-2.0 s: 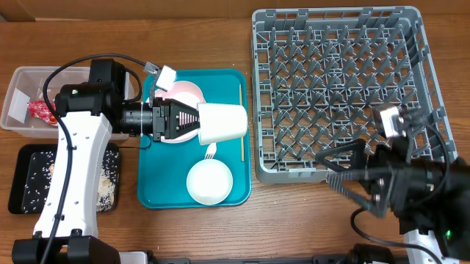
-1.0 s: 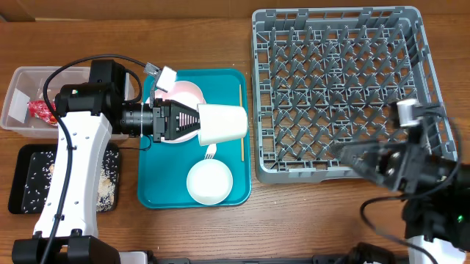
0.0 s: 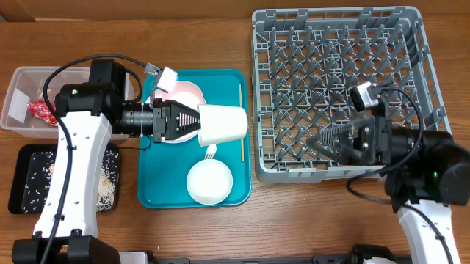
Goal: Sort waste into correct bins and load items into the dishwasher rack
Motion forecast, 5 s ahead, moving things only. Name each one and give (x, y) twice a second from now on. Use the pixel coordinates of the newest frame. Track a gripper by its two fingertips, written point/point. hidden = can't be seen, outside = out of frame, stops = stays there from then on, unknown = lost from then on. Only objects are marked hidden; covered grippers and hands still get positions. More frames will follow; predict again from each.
white cup: (222, 124) (222, 125) (222, 126) (222, 126) (221, 123) (222, 122) (233, 129) (239, 131) stops
robot's left gripper: (209, 119)/(209, 119) (209, 120)/(209, 120) (209, 121)/(209, 121) (208, 122)/(208, 122) (209, 116)/(209, 116) (210, 113)/(210, 113) (223, 121)/(223, 121) (230, 120)/(230, 120) (230, 119)/(230, 119) (230, 120)/(230, 120) (225, 118)/(225, 118)
robot's right gripper: (320, 137)/(309, 139) (338, 223)/(324, 189) (423, 95)/(446, 83) (373, 115)/(407, 125) (292, 149)/(298, 135) (283, 143)/(275, 122) (284, 143)/(274, 120) (273, 145)/(261, 119) (241, 149)/(236, 128) (242, 143)/(238, 125) (251, 135)/(247, 118)

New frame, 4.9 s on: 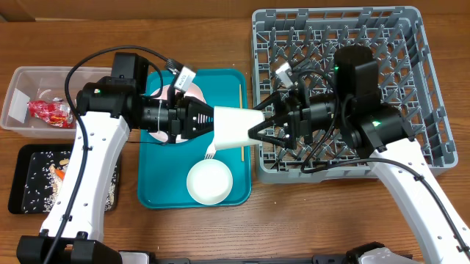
white cup: (238, 128) (236, 127) (236, 127) (236, 127) (236, 127) (235, 125) (232, 121) (229, 118) (253, 109) (295, 96) (337, 83)
robot's left gripper: (227, 118)/(227, 118) (225, 118)/(225, 118) (225, 118)/(225, 118) (225, 118)/(225, 118) (225, 118)/(225, 118) (225, 119)/(225, 119) (225, 121)/(225, 122) (216, 112)/(216, 113) (209, 101)/(210, 102) (193, 97)/(194, 98) (184, 103)/(187, 103)
robot's right gripper: (250, 136)/(246, 119) (251, 134)/(247, 118) (251, 135)/(247, 118) (249, 135)/(245, 118) (248, 136)/(244, 118) (246, 133)/(243, 118) (244, 127)/(241, 113) (240, 120)/(240, 107) (239, 117)/(242, 105) (276, 90)/(283, 87) (341, 75)/(365, 81)

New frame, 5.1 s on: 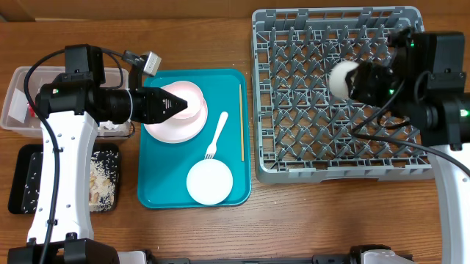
white cup: (345, 81) (351, 99) (352, 109) (361, 120) (353, 129) (348, 125) (344, 128) (344, 128) (342, 130) (340, 132) (339, 133)
robot's left gripper: (183, 103)/(186, 103) (173, 103)/(195, 103) stops
robot's right gripper: (349, 81)/(374, 87) (347, 93)/(372, 99) (352, 103)/(377, 109) (361, 110)/(386, 117) (349, 122)/(373, 130) (345, 114)/(368, 121) (342, 118)/(364, 125) (342, 117)/(364, 124) (340, 120)/(361, 127) (338, 120)/(359, 128) (335, 113)/(367, 124)

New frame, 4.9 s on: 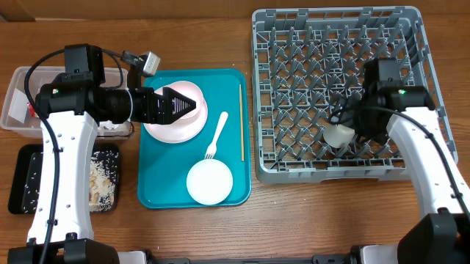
robot's left gripper: (173, 103)/(195, 103) (173, 103)/(195, 103) (169, 97)/(192, 98) (62, 114)/(89, 90) (30, 135)/(54, 104) stops
robot's right gripper: (335, 118)/(367, 129) (319, 120)/(352, 132) (290, 136)/(323, 143) (237, 169)/(268, 159) (203, 188)/(231, 164) (199, 187)/(229, 159) (207, 164)/(220, 152) (212, 164)/(223, 154) (218, 168)/(229, 159) (222, 171)/(232, 162) (220, 174)/(230, 165)

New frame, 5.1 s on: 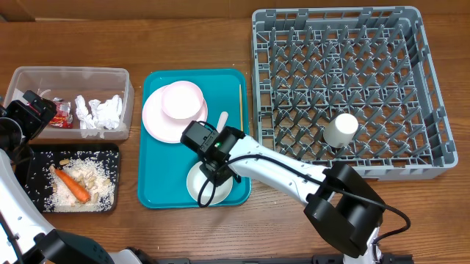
white bowl: (209, 182) (209, 182) (213, 178) (212, 178) (209, 175) (202, 173) (190, 123) (235, 11) hidden (283, 12) (283, 18)
robot's right gripper: (220, 174)/(229, 165) (224, 173)/(232, 166) (228, 167)/(236, 161) (230, 166)/(234, 163) (230, 165)/(230, 165) (219, 163)/(219, 163) (213, 107)/(213, 107) outside outside (305, 6)/(305, 6) (307, 15)/(307, 15)

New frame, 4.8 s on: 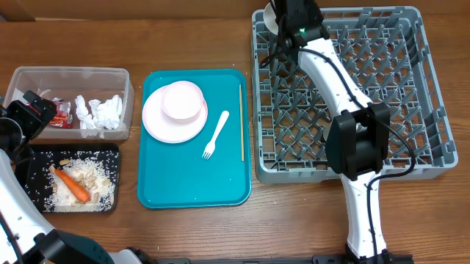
white cup: (341, 130) (341, 130) (341, 130) hidden hidden hidden (350, 130) stops
white bowl: (283, 17) (283, 21) (284, 24) (284, 29) (286, 37) (283, 51) (281, 61) stops
robot's right gripper: (306, 11)/(307, 11) (308, 19)/(308, 19) (309, 26)/(309, 25) (309, 37)/(311, 36) (305, 54)/(311, 51) (293, 67)/(324, 54) (289, 47)/(297, 44) (281, 57)/(281, 57) (273, 55)/(277, 54) (277, 73)/(282, 72) (279, 58)/(279, 58)

